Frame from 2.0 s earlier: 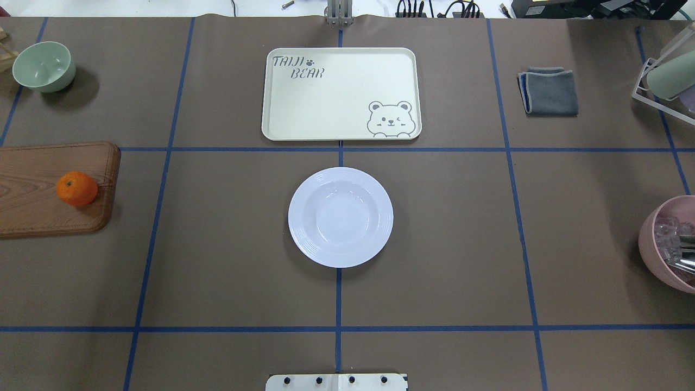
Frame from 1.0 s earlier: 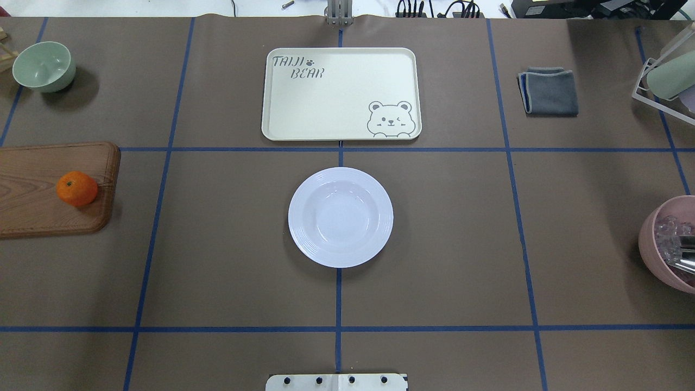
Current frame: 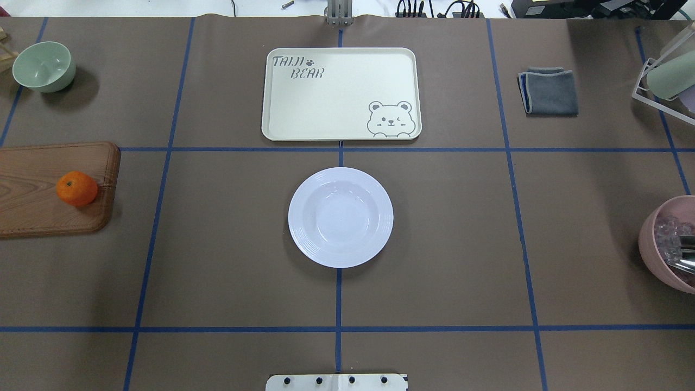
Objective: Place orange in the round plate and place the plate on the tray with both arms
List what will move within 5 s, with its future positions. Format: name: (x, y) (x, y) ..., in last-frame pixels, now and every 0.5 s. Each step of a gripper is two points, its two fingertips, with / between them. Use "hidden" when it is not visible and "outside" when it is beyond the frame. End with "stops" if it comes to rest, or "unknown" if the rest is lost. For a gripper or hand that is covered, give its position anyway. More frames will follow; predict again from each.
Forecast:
orange: (77, 189) (77, 189) (77, 189) (77, 189) (77, 189) (77, 189) (134, 178) (197, 166) (263, 174) (321, 194) (336, 210)
robot's left gripper: outside outside outside/(36, 148) (43, 172)/(83, 178) (53, 184)/(92, 190) (66, 187)/(102, 193) (88, 177)/(117, 183) (171, 154)/(203, 154) (263, 175)/(295, 171) (307, 198)/(338, 193) (323, 213)/(354, 209)
robot's right gripper: outside (663, 96)/outside (596, 117)/(638, 120) (585, 125)/(626, 127) (583, 126)/(625, 128) (583, 127)/(624, 129) (581, 127)/(622, 129) (567, 124)/(605, 130) (549, 120)/(585, 134) (535, 125)/(571, 140) (533, 126)/(569, 141)

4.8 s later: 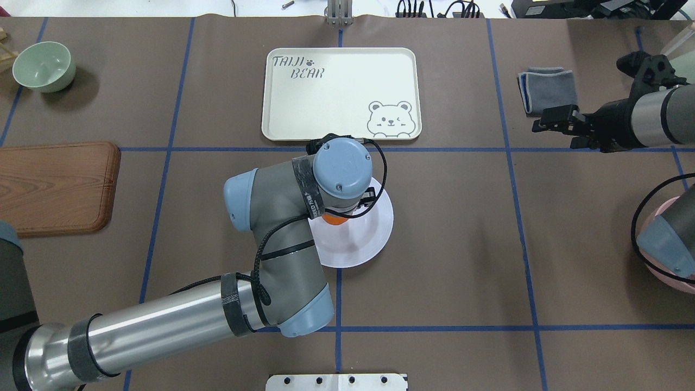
robot's left gripper: (320, 210)/(351, 206) (322, 214)/(356, 209) (319, 202)/(360, 197) (238, 168)/(282, 171) (120, 122)/(164, 134) outside/(12, 122) outside outside stops
robot's right gripper: (534, 126)/(569, 141) (532, 128)/(567, 142) (527, 125)/(562, 141) (509, 128)/(539, 148) (467, 153)/(493, 176) (445, 175)/(469, 199) (422, 210)/(444, 234) (389, 240)/(407, 263) (369, 245)/(384, 266) (358, 232)/(374, 251) (356, 224)/(367, 237)

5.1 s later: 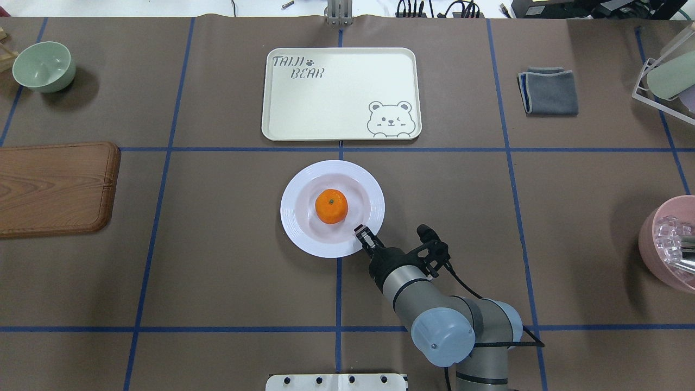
orange: (331, 206) (331, 196) (329, 166) (332, 122) (336, 87) (339, 68) stops
white round plate: (332, 209) (333, 201) (330, 178) (331, 135) (335, 97) (337, 77) stops
robot's right gripper: (358, 225)/(365, 234) (359, 219)/(361, 224) (358, 199)/(358, 201) (356, 162)/(357, 165) (353, 115)/(354, 118) (350, 95)/(351, 98) (345, 93)/(348, 101) (331, 111)/(354, 139) (342, 127)/(378, 142) (410, 124)/(452, 123) (531, 93)/(574, 84)

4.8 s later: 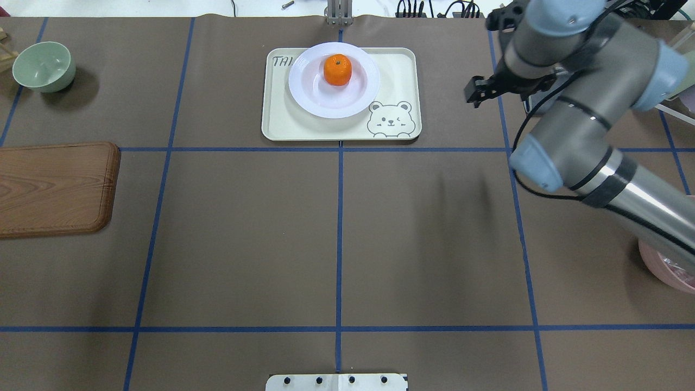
robot's right gripper: (479, 103)/(522, 96) (632, 93)/(675, 79) outside outside outside stops

